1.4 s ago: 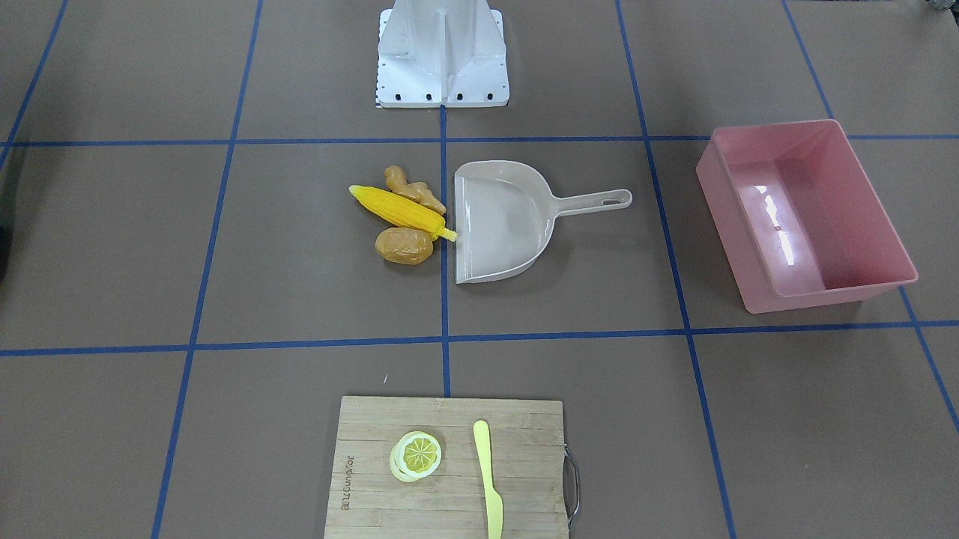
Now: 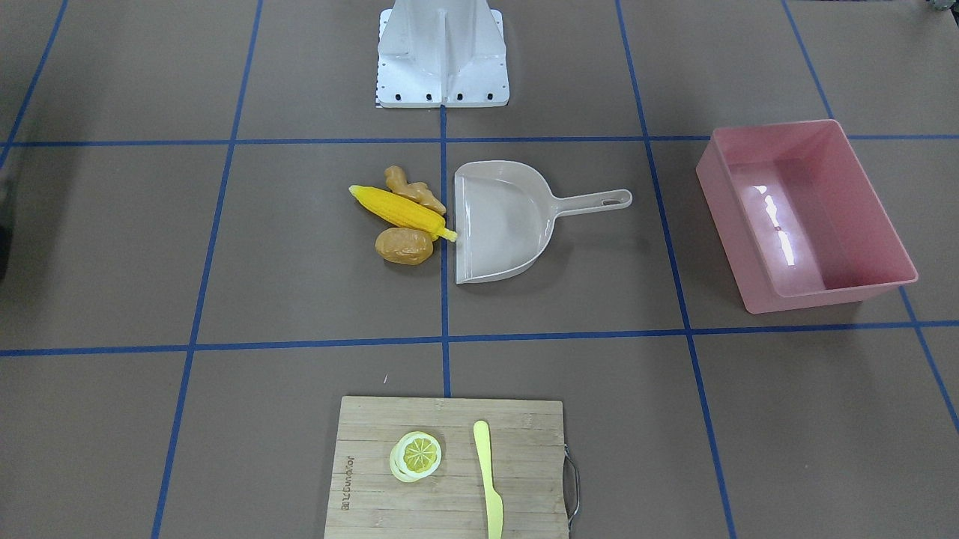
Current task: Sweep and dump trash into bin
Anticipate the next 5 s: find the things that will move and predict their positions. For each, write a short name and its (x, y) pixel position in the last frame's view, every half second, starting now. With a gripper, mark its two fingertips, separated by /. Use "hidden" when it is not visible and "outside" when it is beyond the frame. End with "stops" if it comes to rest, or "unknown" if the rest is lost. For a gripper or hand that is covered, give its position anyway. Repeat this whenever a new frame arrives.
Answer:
white brush with black bristles: (0, 246) (0, 245) (0, 244) (0, 244) (0, 242) (0, 241) (0, 240) (15, 236) (97, 220) (178, 203) (248, 195)
robot's left gripper: outside (953, 240)/(893, 219) (775, 279)/(725, 239) (631, 276)/(599, 229) (606, 257)/(580, 208) (607, 238)/(587, 189) (602, 235)/(589, 190) (560, 223)/(552, 179) (555, 226)/(547, 182) (554, 234)/(546, 190) (555, 237)/(546, 193)
robot's right gripper: outside outside outside outside outside outside (2, 169)/outside (3, 167)/outside (90, 144)/(75, 146) (186, 123)/(172, 126) (269, 131)/(254, 133)

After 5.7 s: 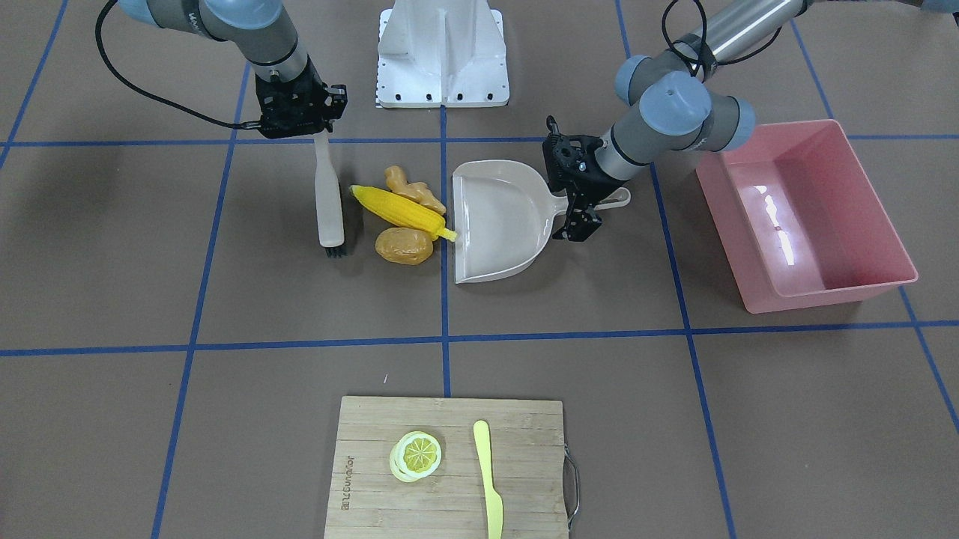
yellow corn cob: (402, 211) (416, 215) (430, 218) (446, 218) (465, 213) (483, 209) (491, 207) stops
tan ginger root: (414, 189) (424, 184) (434, 179) (444, 175) (453, 173) (462, 170) stops
brown potato: (405, 246) (408, 250) (411, 254) (412, 256) (412, 255) (412, 255) (412, 255) (412, 255) (412, 255) (418, 253) (438, 249)
white brush with black bristles: (328, 196) (359, 188) (390, 180) (417, 177) (439, 178) (461, 179) (458, 188) (431, 203) (388, 221) (366, 234) (398, 229)
robot's right gripper: (330, 129)/(315, 131) (358, 121)/(344, 123) (394, 119)/(379, 121) (426, 117)/(412, 118) (451, 114)/(437, 115) (470, 111)/(456, 112) (480, 112)/(465, 113) (438, 128)/(422, 128) (354, 172)/(338, 173) (360, 159)/(344, 161) (392, 161)/(377, 163)

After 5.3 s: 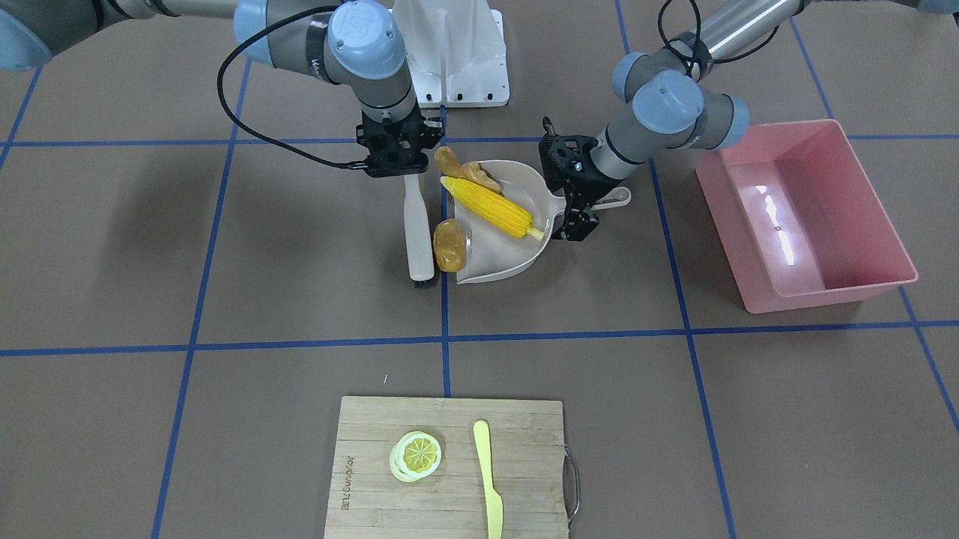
tan ginger root: (468, 171) (468, 171) (468, 171) (468, 171) (466, 171) (456, 173) (447, 171) (436, 164) (432, 161) (436, 166) (440, 172)
brown potato: (451, 246) (477, 237) (496, 243) (497, 244) (496, 244) (495, 246) (495, 246) (495, 243) (498, 240) (504, 239) (509, 237)
white brush with black bristles: (418, 226) (447, 215) (466, 214) (393, 224) (293, 232) (159, 226) (57, 220) (34, 215) (51, 207) (137, 197) (223, 186)
robot's left gripper: (552, 239)/(543, 197) (553, 240)/(543, 198) (553, 240)/(544, 198) (553, 240)/(543, 198) (552, 239)/(543, 200) (546, 229)/(542, 213) (544, 222)/(544, 221) (542, 220)/(542, 220) (542, 219)/(541, 219) (544, 218)/(544, 218) (557, 219)/(557, 219)
robot's right gripper: (415, 157)/(400, 158) (446, 146)/(431, 148) (468, 143)/(453, 145) (441, 140)/(426, 141) (303, 152)/(285, 153) (167, 153)/(149, 153) (75, 140)/(57, 139) (52, 132)/(33, 131) (56, 134)/(38, 132) (137, 133)/(121, 131) (251, 116)/(236, 115)

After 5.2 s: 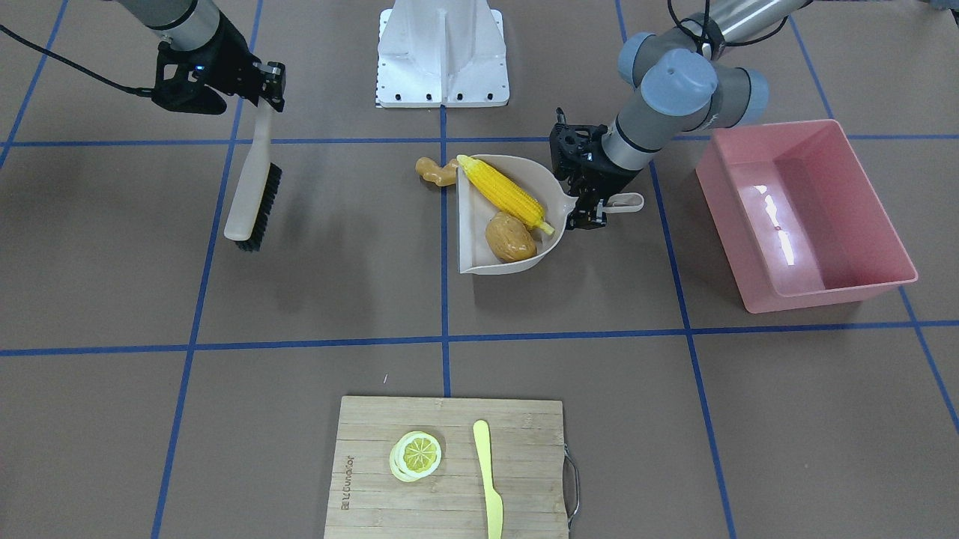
white dustpan: (523, 213) (532, 210) (541, 208) (547, 207) (549, 207) (551, 208) (553, 207) (554, 204) (553, 198) stops
yellow corn cob: (503, 192) (515, 190) (527, 188) (536, 187) (538, 189) (540, 190) (542, 189) (542, 186) (542, 180) stops
tan ginger root: (442, 174) (447, 173) (452, 173) (456, 172) (460, 172) (463, 172) (469, 172) (477, 172) stops
brown potato: (511, 237) (518, 233) (525, 230) (531, 228) (533, 229) (535, 230) (538, 230) (539, 228) (538, 222) stops
white brush with black bristles: (253, 183) (299, 161) (345, 139) (381, 124) (394, 128) (408, 132) (421, 136) (437, 143) (457, 153) (468, 162) (452, 168)
robot's left gripper: (562, 222)/(562, 222) (577, 230)/(577, 230) (582, 228)/(582, 228) (593, 225)/(593, 225) (596, 226)/(596, 226) (595, 225)/(595, 225) (596, 224)/(596, 224) (597, 220)/(597, 220) (597, 213)/(597, 213) stops
robot's right gripper: (280, 108)/(265, 107) (344, 68)/(330, 68) (371, 51)/(356, 52) (381, 54)/(366, 56) (389, 61)/(375, 65) (393, 62)/(380, 65) (408, 66)/(394, 70) (421, 75)/(408, 79) (443, 86)/(429, 89) (463, 92)/(448, 96) (475, 100)/(461, 103)

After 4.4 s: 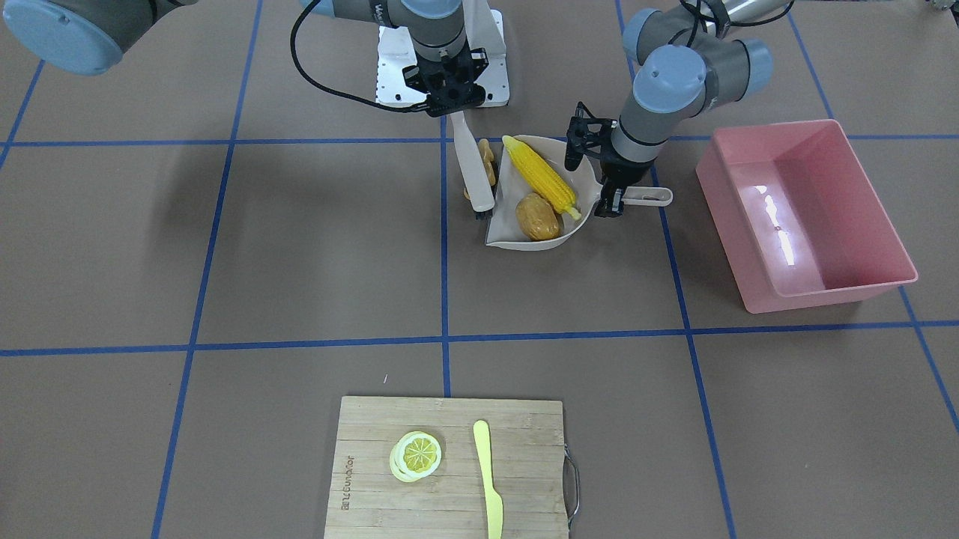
tan ginger root: (482, 169) (479, 170) (476, 171) (474, 172) (476, 173) (479, 173) (486, 174) (497, 176) stops
white brush with black bristles: (472, 160) (456, 166) (440, 172) (431, 173) (438, 158) (446, 143) (470, 144) (507, 158) (521, 166) (497, 167) (472, 167)
robot's right gripper: (458, 91)/(444, 95) (476, 97)/(461, 101) (459, 106)/(444, 108) (415, 91)/(400, 93) (411, 68)/(397, 71) (421, 61)/(407, 64) (453, 72)/(439, 76) (505, 85)/(491, 89) (516, 85)/(501, 89) (503, 88)/(487, 91) (466, 91)/(450, 94)

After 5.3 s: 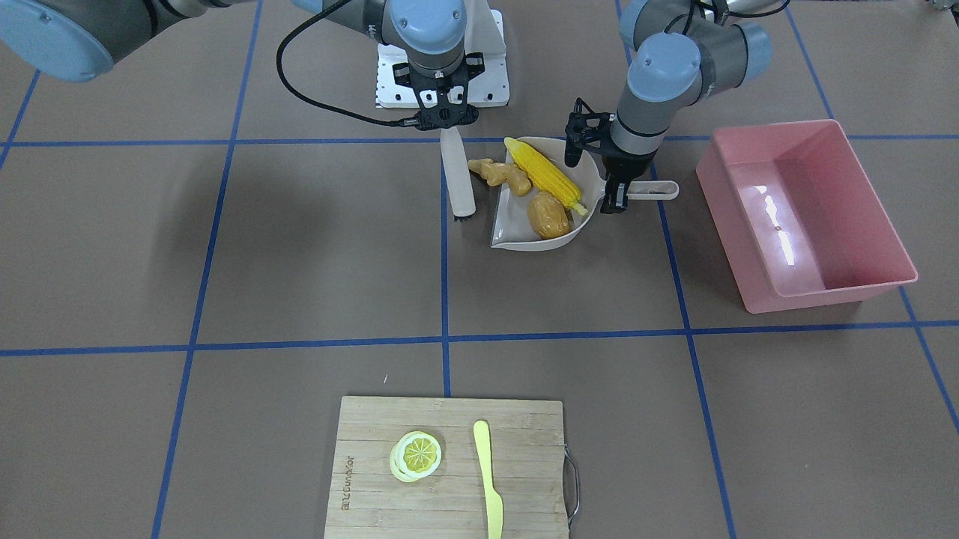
white dustpan: (556, 193) (555, 193) (554, 192) (553, 191) (552, 191) (552, 190) (551, 190) (551, 190) (546, 187) (541, 183) (535, 179)
yellow corn cob: (545, 174) (545, 173) (544, 172) (544, 172) (544, 171) (544, 171) (544, 171) (544, 171) (538, 167) (532, 162) (526, 158)
brown potato: (548, 216) (548, 215) (547, 214) (547, 214) (546, 213) (545, 213) (545, 213) (544, 213) (539, 209) (533, 206) (528, 202)
white brush with black bristles: (457, 168) (455, 152) (452, 136) (462, 131) (482, 136) (501, 140) (508, 143) (512, 145) (474, 168) (431, 192) (389, 217)
robot's left gripper: (603, 206)/(603, 206) (603, 206)/(603, 206) (602, 205)/(602, 205) (601, 204)/(601, 204) (601, 205)/(601, 205) (601, 206)/(601, 206) (601, 207)/(601, 207) (600, 206)/(600, 206) (598, 206)/(598, 206) (591, 203)/(591, 203) (583, 197)/(583, 197)
robot's right gripper: (445, 78)/(430, 80) (437, 62)/(423, 65) (435, 50)/(421, 52) (449, 44)/(435, 47) (470, 50)/(456, 53) (489, 55)/(474, 58) (495, 56)/(480, 59) (498, 57)/(483, 60) (501, 60)/(485, 63) (471, 82)/(456, 85) (400, 128)/(384, 128)

